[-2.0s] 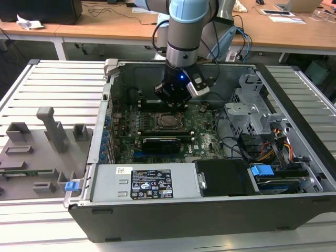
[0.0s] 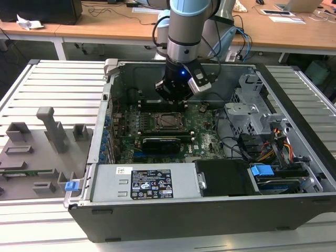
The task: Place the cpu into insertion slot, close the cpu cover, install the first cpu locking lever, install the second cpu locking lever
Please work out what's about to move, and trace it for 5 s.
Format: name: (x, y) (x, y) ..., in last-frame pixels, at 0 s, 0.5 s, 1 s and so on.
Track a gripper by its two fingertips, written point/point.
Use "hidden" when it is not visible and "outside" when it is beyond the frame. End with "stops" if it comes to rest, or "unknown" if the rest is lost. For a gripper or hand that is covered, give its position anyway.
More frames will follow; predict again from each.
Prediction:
gripper: (174, 110)/(174, 110) (174, 111)/(174, 111) (174, 111)/(174, 111) (174, 112)/(174, 112) (174, 113)/(174, 113) (175, 109)/(175, 109) (176, 105)/(175, 105) (176, 108)/(176, 108) (176, 112)/(176, 112) (177, 115)/(176, 115) (174, 124)/(174, 124)

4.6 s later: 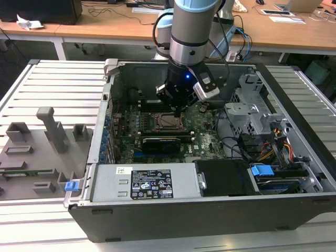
metal CPU locking lever: (169, 123) (169, 123) (169, 124) (169, 125) (169, 127) (169, 128) stops
gripper: (177, 116)/(177, 116) (172, 125)/(172, 125) (166, 126)/(165, 126) (164, 126)/(163, 126) (161, 128)/(161, 128) (160, 128)/(160, 129) (160, 130)/(159, 130) (159, 131)/(159, 131) (158, 131)/(158, 131) stops

